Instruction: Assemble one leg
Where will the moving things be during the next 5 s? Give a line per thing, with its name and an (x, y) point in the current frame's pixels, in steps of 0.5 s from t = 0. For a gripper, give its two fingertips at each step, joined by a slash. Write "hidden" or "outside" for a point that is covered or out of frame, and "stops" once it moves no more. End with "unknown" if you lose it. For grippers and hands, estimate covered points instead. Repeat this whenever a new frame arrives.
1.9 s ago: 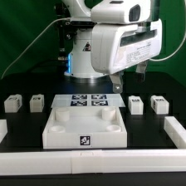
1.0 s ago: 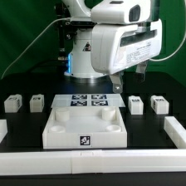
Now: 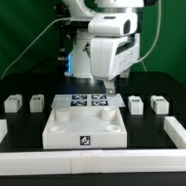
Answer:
white square tabletop: (85, 127) (85, 127) (85, 127) (85, 127) (85, 127) (85, 127) (86, 127) (96, 131) (118, 137) (137, 139) (137, 139)
gripper: (113, 95)/(123, 86) (90, 101)/(96, 91) (90, 102)/(96, 92) (87, 116)/(85, 105) (84, 119)/(83, 107) (84, 115)/(83, 111) (83, 113)/(83, 112) (91, 116)/(91, 115) (112, 121)/(112, 119) (127, 122)/(126, 121) (126, 122)/(126, 121)

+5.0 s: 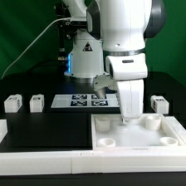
gripper: (126, 122)/(126, 121) (126, 126)/(122, 116) (126, 118)/(125, 108) (128, 107)/(132, 98) (123, 107)/(137, 99) (130, 103)/(156, 99) (153, 101)/(179, 97) (151, 101)/(177, 97) (153, 98)/(178, 95) (155, 103)/(180, 100) (153, 103)/(178, 101)

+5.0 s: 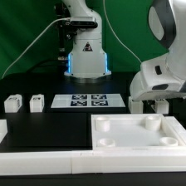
white table leg with tags: (160, 105) (160, 105) (160, 105) (160, 105) (160, 104) (159, 95) (157, 84) (159, 90) (149, 85) (148, 81) (147, 78)
gripper: (153, 103)/(178, 101) (152, 106)/(176, 103) (151, 107)/(174, 105) (157, 107)/(167, 106) (157, 107)/(167, 106) (156, 96)/(167, 95) (154, 85)/(165, 84) (155, 89)/(167, 87) (143, 81)/(155, 79) (135, 84)/(147, 83) (143, 72)/(157, 70)

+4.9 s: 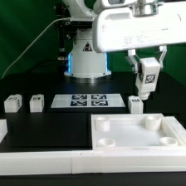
white table leg with tags: (147, 78) (147, 82) (149, 87) (161, 95) (165, 101) (165, 108) (167, 114) (170, 118) (171, 122) (171, 124) (171, 124)
gripper: (142, 72)/(155, 70) (143, 73)/(157, 72) (142, 78)/(156, 76) (158, 89)/(173, 87) (157, 91)/(172, 90) (157, 101)/(172, 99) (160, 106)/(175, 104) (163, 110)/(178, 108) (163, 115)/(178, 113) (164, 116)/(178, 114) (154, 118)/outside

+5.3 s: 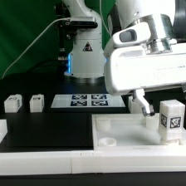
gripper: (154, 116)/outside (156, 106)/outside (155, 107)/(184, 99) (149, 108)/(181, 100) (155, 111)/outside (155, 117)/outside (163, 116)/(179, 111) (161, 115)/(179, 113) (159, 113)/(176, 115) (161, 112)/(172, 117) (162, 112)/(174, 119)

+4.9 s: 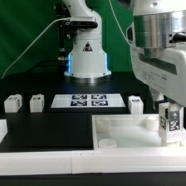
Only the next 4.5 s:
gripper: (162, 112)/(171, 118) (159, 110)/(182, 122) (157, 113)/outside (154, 116)/outside (154, 119)/outside (163, 118)/(180, 116) (163, 118)/(180, 116) (164, 116)/(181, 119) (168, 115)/(179, 120) (170, 115)/(180, 121)

